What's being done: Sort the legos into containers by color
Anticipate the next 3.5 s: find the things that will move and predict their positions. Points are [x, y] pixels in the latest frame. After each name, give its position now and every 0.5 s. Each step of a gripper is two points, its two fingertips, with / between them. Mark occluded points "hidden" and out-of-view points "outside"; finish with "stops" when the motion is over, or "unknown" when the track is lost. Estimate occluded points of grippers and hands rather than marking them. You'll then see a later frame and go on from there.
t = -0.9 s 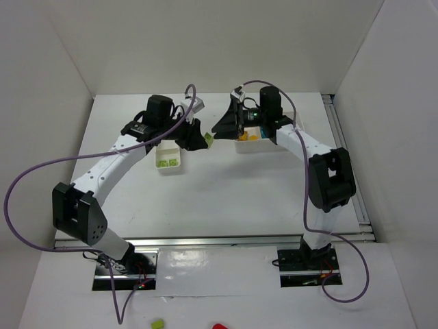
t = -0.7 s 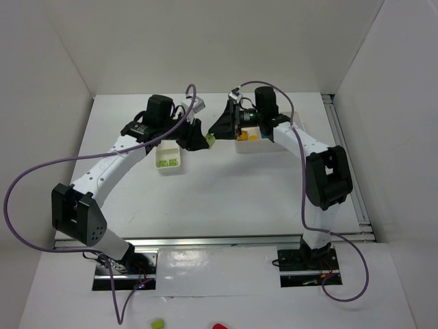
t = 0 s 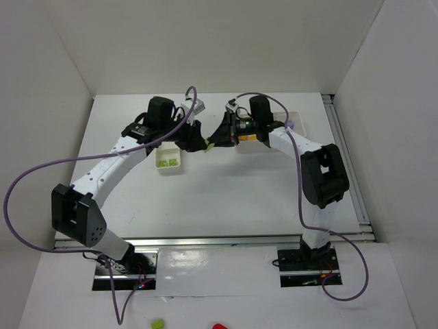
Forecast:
lime green lego brick: [209, 147] [207, 152] [201, 148] [197, 146] [192, 145] [168, 152] [172, 157] [172, 157]
small lime green lego piece: [207, 143] [205, 146] hidden [163, 159] [166, 157] [166, 157] [170, 158] [170, 158]
robot's left gripper: [200, 142]/[206, 146] [199, 144]/[204, 148] [174, 134]/[180, 135] [161, 159]/[169, 157] [150, 147]/[171, 143] [123, 139]/[145, 131] [125, 141]/[146, 132] [127, 140]/[148, 131]
robot's right gripper: [207, 142]/[209, 145] [208, 148]/[209, 150] [202, 146]/[204, 148] [199, 144]/[201, 145] [193, 141]/[195, 142] [165, 149]/[170, 149] [192, 131]/[211, 133] [256, 127]/[278, 133]

